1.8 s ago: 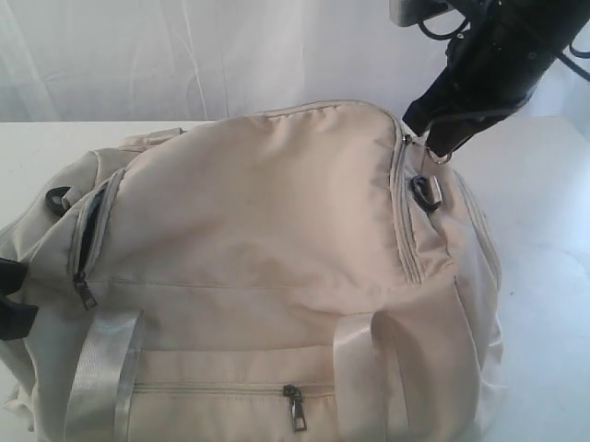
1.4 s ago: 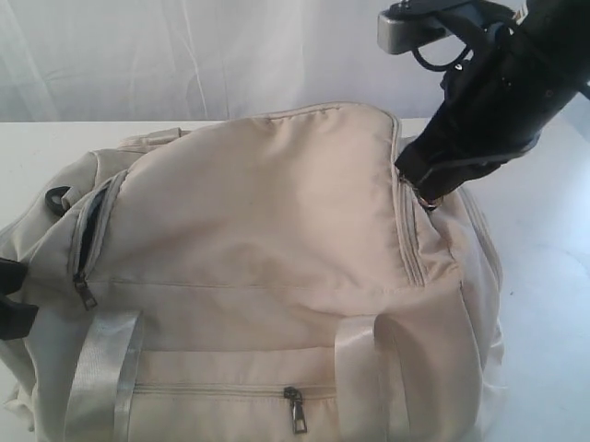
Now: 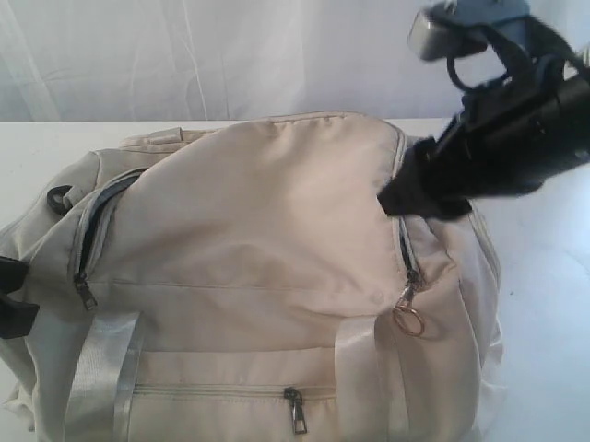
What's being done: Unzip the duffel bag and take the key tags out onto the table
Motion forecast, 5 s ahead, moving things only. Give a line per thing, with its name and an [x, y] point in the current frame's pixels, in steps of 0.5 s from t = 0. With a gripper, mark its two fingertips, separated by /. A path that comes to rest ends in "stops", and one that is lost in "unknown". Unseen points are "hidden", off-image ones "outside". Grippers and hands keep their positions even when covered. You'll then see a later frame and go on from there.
right gripper: [383, 197]/[392, 212] [363, 168]/[369, 195] [343, 139]/[346, 179] [359, 260]/[366, 288] [396, 438]/[409, 440] [403, 432]/[417, 437] [353, 380]/[368, 404] [342, 307]/[353, 329] [299, 396]/[313, 407] [312, 440]/[326, 440] [340, 440]/[354, 440]

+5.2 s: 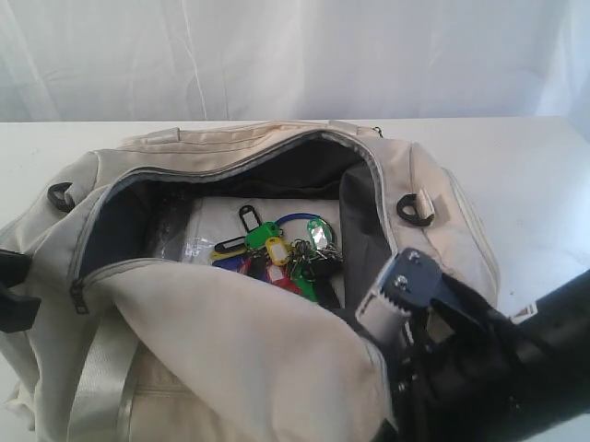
left gripper: [37, 308]/[29, 266] [37, 308]/[29, 266] [37, 308]/[29, 266] [36, 297]/[32, 263] [34, 277]/[38, 257] [89, 246]/[98, 230] [159, 237]/[177, 220] [127, 346]/[164, 331] [54, 440]/[77, 438] [35, 440]/[57, 440] [46, 440]/[66, 440]
right gripper: [346, 440]/[360, 440] [255, 433]/[269, 440] [264, 437]/[280, 440] [296, 440]/[313, 440] [299, 440]/[315, 440] [300, 440]/[316, 440] [299, 440]/[315, 440] [301, 440]/[318, 440] [326, 438]/[346, 440] [348, 397]/[371, 421] [402, 262]/[428, 319]

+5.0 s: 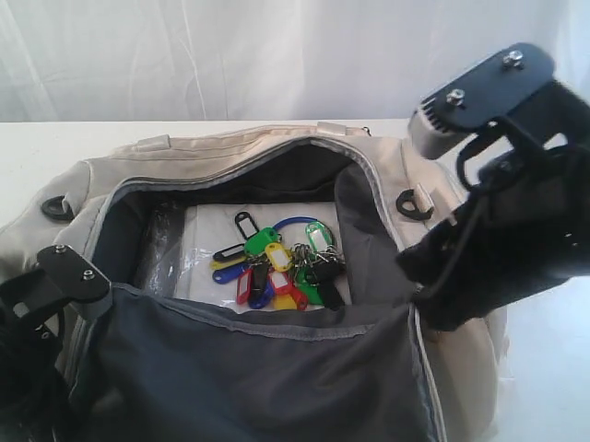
ring of colourful key tags: [281, 264] [281, 264] [277, 263] [273, 262] [272, 262] [272, 262] [272, 262] [270, 260] [270, 258] [265, 260] [259, 262]
left gripper: [46, 440]/[66, 440] [48, 440]/[68, 437] [46, 440]/[66, 431] [29, 427]/[53, 403] [0, 428]/[29, 355] [0, 440]/[39, 359] [0, 440]/[43, 363] stops
right gripper: [402, 262]/[428, 319] [479, 357]/[494, 376] [394, 376]/[408, 392] [382, 327]/[398, 342] [293, 211]/[310, 230] [251, 278]/[310, 276] [286, 284]/[321, 300] [256, 290]/[301, 295] [247, 274]/[264, 284] [230, 249]/[247, 259] [214, 224]/[230, 234]

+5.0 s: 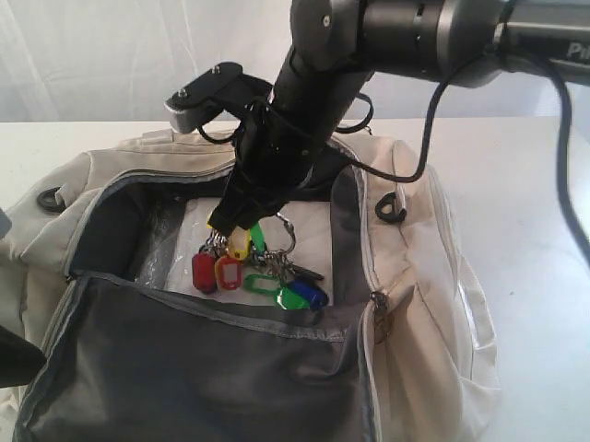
ring of colourful key tags: [259, 262] [247, 190] [408, 103] [525, 107] [533, 171] [541, 236] [511, 272] [487, 287] [483, 283] [494, 281] [497, 275]
left gripper: [0, 440]/[43, 363] [0, 440]/[43, 363] [0, 440]/[46, 370] [2, 440]/[47, 369] [2, 440]/[47, 369] [2, 440]/[47, 369] [4, 439]/[49, 366] [6, 437]/[50, 364] [6, 437]/[50, 364] [6, 437]/[50, 364] [8, 430]/[55, 353]
right gripper: [214, 224]/[230, 234] [226, 150]/[245, 164] [407, 16]/[429, 38] [549, 22]/[570, 46] [535, 93]/[561, 117] [520, 164]/[553, 187] [469, 200]/[491, 233] [429, 213]/[445, 254] [418, 205]/[443, 247] [434, 198]/[457, 239] [504, 189]/[511, 224]

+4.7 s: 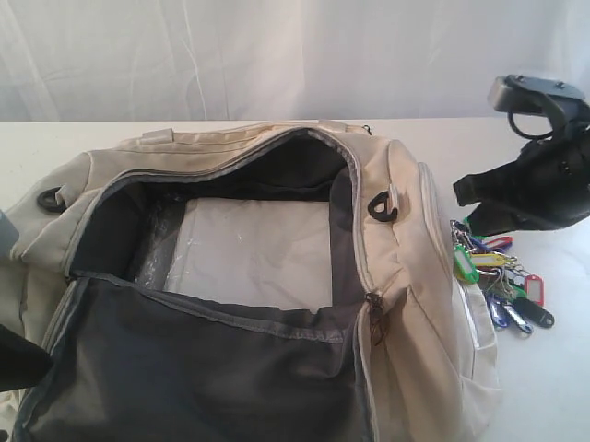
left gripper: [6, 437]/[50, 364] [10, 425]/[58, 346] [14, 415]/[62, 333] [6, 405]/[57, 323] outside outside outside outside outside outside outside
right gripper: [457, 191]/[473, 227] [535, 189]/[537, 223] [566, 185]/[562, 215] stops

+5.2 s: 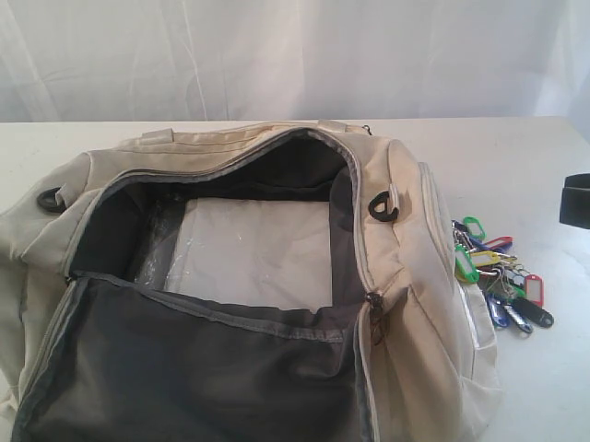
right gripper: [566, 183]/[561, 212] [577, 178]/[576, 211] outside outside outside outside outside outside outside outside outside

